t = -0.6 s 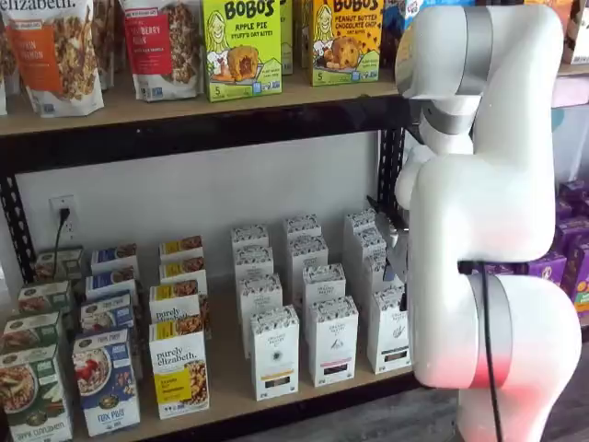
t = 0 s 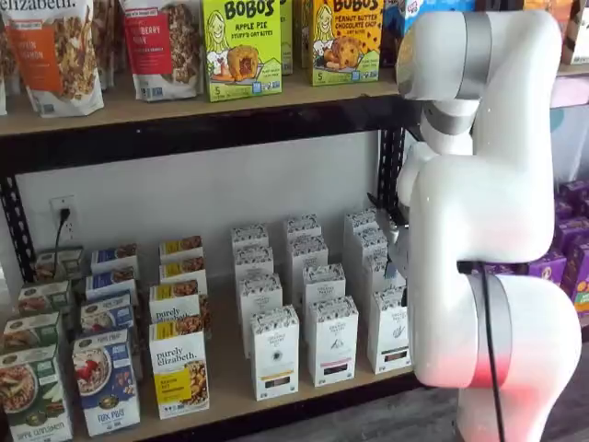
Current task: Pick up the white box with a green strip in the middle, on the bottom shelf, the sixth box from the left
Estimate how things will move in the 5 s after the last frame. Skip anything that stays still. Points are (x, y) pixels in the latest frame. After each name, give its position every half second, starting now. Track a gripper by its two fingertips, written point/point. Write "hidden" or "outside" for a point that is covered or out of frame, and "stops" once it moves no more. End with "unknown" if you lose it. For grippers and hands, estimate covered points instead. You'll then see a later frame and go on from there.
robot gripper: (404, 307)/(399, 282) (404, 307)/(399, 282) (403, 308)/(398, 283) (402, 310)/(397, 286) (402, 319)/(395, 296) (403, 324)/(395, 301) (404, 324)/(396, 303) (403, 325)/(396, 306) (402, 327)/(395, 312) (402, 329)/(396, 315) (402, 335)/(396, 320)

